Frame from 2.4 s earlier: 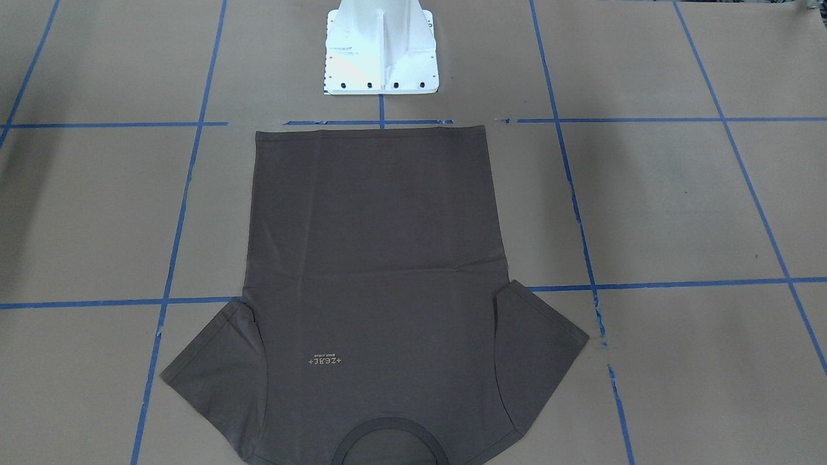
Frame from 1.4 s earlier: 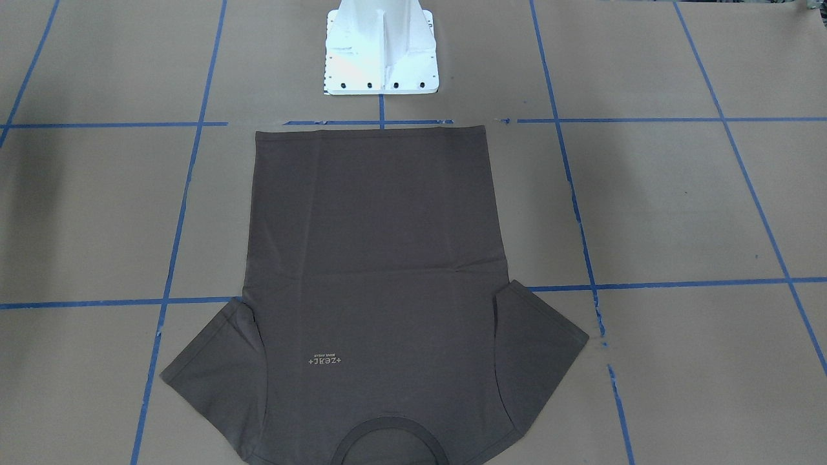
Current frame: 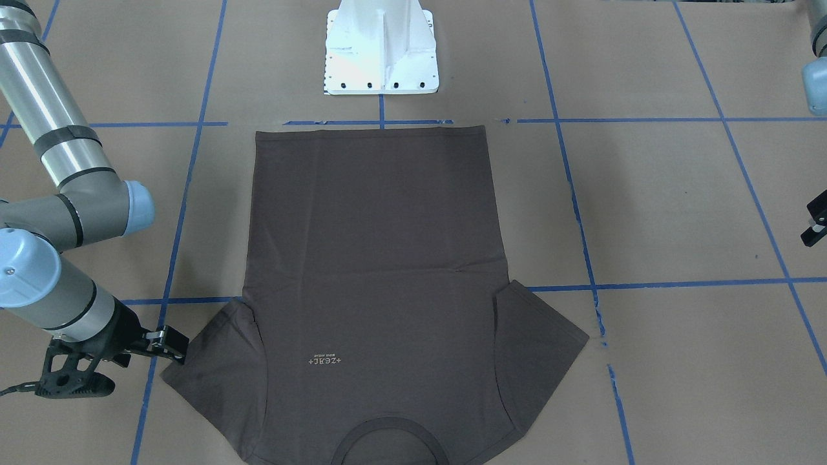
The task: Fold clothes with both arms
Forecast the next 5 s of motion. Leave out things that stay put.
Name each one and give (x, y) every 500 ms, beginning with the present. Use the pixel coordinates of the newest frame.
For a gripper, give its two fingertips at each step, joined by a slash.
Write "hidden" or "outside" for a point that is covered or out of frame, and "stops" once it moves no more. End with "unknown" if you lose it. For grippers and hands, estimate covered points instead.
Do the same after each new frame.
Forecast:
robot's left gripper: outside/(808, 244) outside/(806, 244) outside/(805, 243) outside/(806, 242) outside/(805, 243) outside/(805, 243) outside/(806, 243) outside/(806, 244) (822, 285)/(760, 269) (647, 305)/(597, 303) (610, 326)/(566, 333)
robot's right gripper: (180, 358)/(129, 361) (194, 367)/(143, 369) (193, 369)/(145, 370) (189, 372)/(156, 373) (185, 375)/(177, 375) (210, 380)/(209, 380) (303, 370)/(302, 370) (336, 362)/(328, 364) (353, 338)/(304, 345) (291, 306)/(236, 303) (269, 296)/(215, 292)

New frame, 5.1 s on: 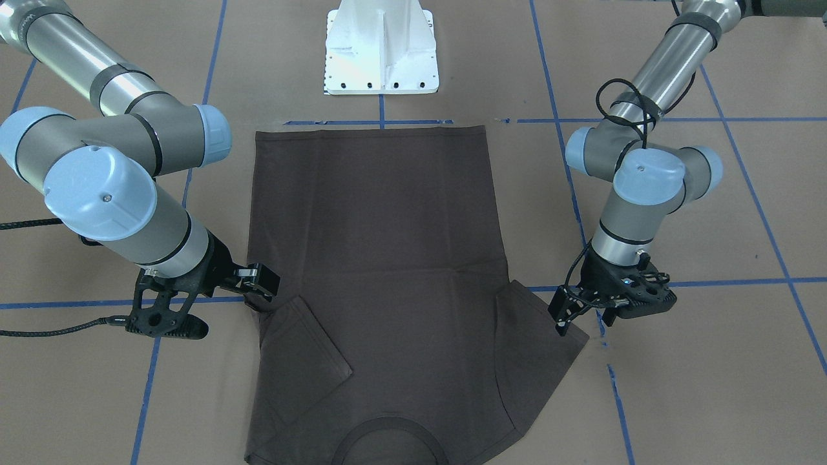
robot's left gripper: (605, 326)/(561, 334) (601, 332)/(559, 341) (603, 336)/(562, 344) (601, 336)/(562, 344) (594, 339)/(565, 345) (584, 342)/(567, 345) (564, 344)/(563, 344) (510, 352)/(509, 353) (456, 353)/(455, 353) (441, 346)/(440, 346) (439, 343)/(437, 344)

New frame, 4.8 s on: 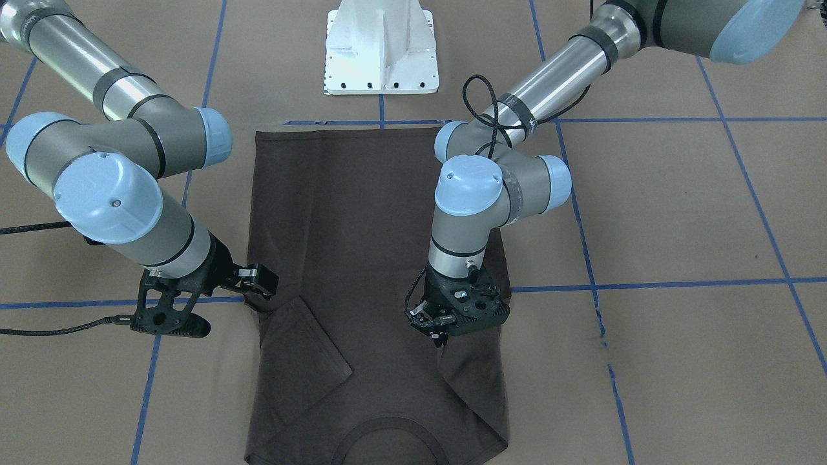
robot's left gripper: (438, 343)/(437, 344) (441, 337)/(421, 341) (464, 294)/(415, 298) (501, 250)/(452, 249) (505, 236)/(455, 235) (505, 234)/(455, 232) (505, 232)/(456, 231) (507, 233)/(458, 231) (508, 232)/(458, 231) (493, 186)/(451, 189) (476, 126)/(442, 138)
robot's right gripper: (267, 294)/(214, 291) (265, 294)/(214, 294) (275, 266)/(227, 264) (276, 190)/(234, 185) (281, 151)/(243, 145) (280, 143)/(242, 136) (277, 141)/(241, 135) (272, 140)/(250, 136) (263, 137)/(262, 137) (271, 126)/(269, 126) (277, 118)/(276, 118)

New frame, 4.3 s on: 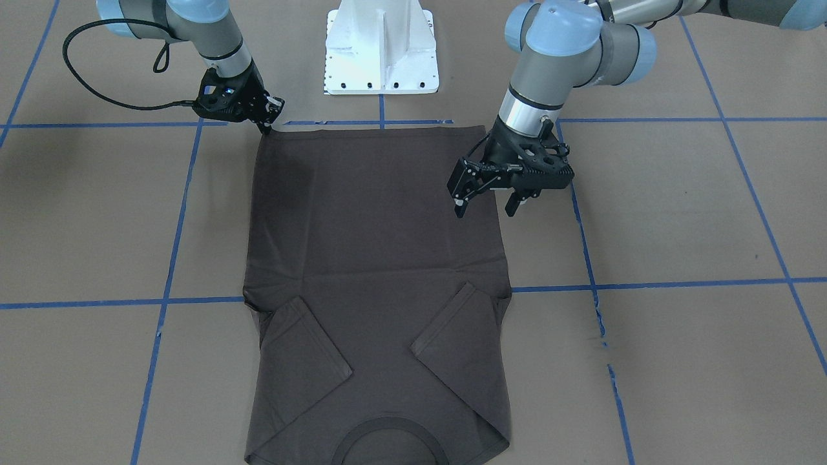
dark brown T-shirt: (377, 305) (378, 304) (378, 304) (379, 304) (379, 304) (379, 303) (379, 303) (380, 303) (380, 302) (381, 299) (379, 283)
robot's left gripper: (506, 217)/(459, 216) (481, 147)/(445, 155) (477, 117)/(445, 130) (493, 121)/(462, 135) (494, 121)/(463, 135) (494, 121)/(463, 135) (495, 121)/(465, 135) (491, 125)/(467, 136) (480, 132)/(476, 134) (477, 129)/(476, 129) (480, 102)/(479, 102)
robot's right gripper: (267, 132)/(266, 132) (275, 120)/(274, 120) (277, 118)/(276, 118) (277, 119)/(276, 119) (277, 119)/(276, 119) (276, 120)/(275, 119) (276, 119)/(275, 119) (275, 120)/(274, 120) (275, 120)/(273, 120) (274, 119)/(272, 119) (268, 89)/(267, 89)

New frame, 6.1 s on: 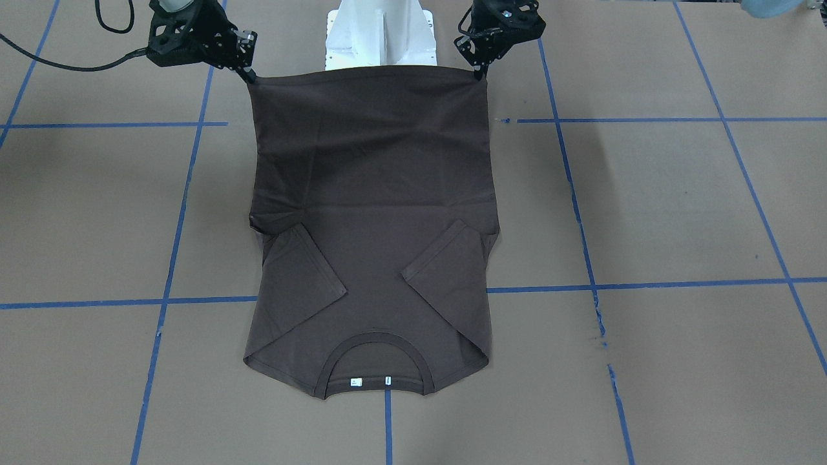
dark brown T-shirt: (372, 227) (372, 251) (371, 274) (371, 287) (371, 291) stops
robot's left gripper: (481, 80)/(479, 81) (501, 133)/(499, 133) (510, 202)/(509, 202) (509, 258)/(507, 259) (509, 303)/(507, 304) (515, 321)/(514, 322) (513, 324)/(511, 325) (511, 323)/(508, 323) (524, 316)/(492, 321) (534, 299)/(484, 305) (528, 294)/(478, 299)
robot's right gripper: (252, 80)/(251, 80) (238, 134)/(236, 134) (225, 212)/(223, 213) (227, 276)/(226, 276) (234, 320)/(233, 320) (227, 339)/(225, 339) (225, 342)/(223, 342) (234, 340)/(226, 340) (259, 319)/(211, 319) (260, 253)/(216, 252) (277, 235)/(234, 234)

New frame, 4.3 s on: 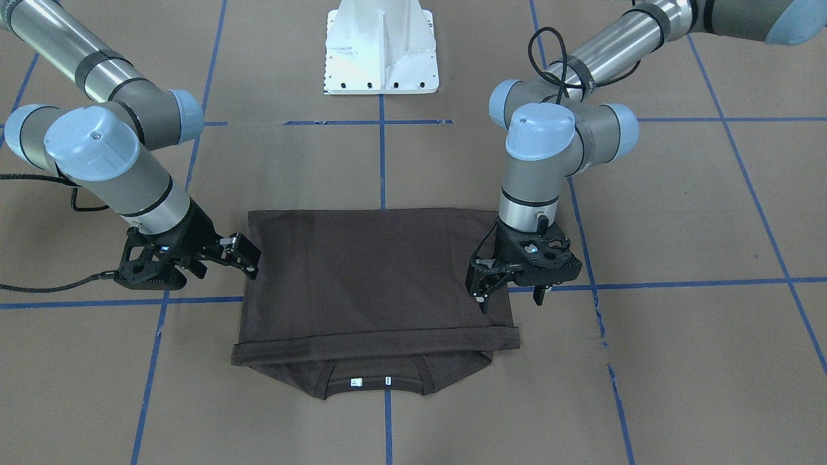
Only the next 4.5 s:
dark brown T-shirt: (372, 296) (372, 296) (372, 296) (361, 280) (340, 250) (319, 220) (308, 205) stops
robot's left gripper: (532, 305)/(486, 311) (531, 296)/(481, 301) (525, 293)/(475, 297) (523, 292)/(472, 296) (520, 291)/(469, 294) (513, 280)/(460, 280) (494, 250)/(444, 249) (473, 189)/(431, 196) (457, 167)/(420, 177) (445, 173)/(418, 180)
robot's right gripper: (255, 277)/(207, 277) (274, 239)/(231, 238) (277, 229)/(235, 228) (272, 223)/(244, 223) (254, 203)/(254, 203) (245, 129)/(245, 129) (255, 86)/(247, 87) (273, 108)/(235, 114) (272, 123)/(231, 129) (273, 123)/(231, 129)

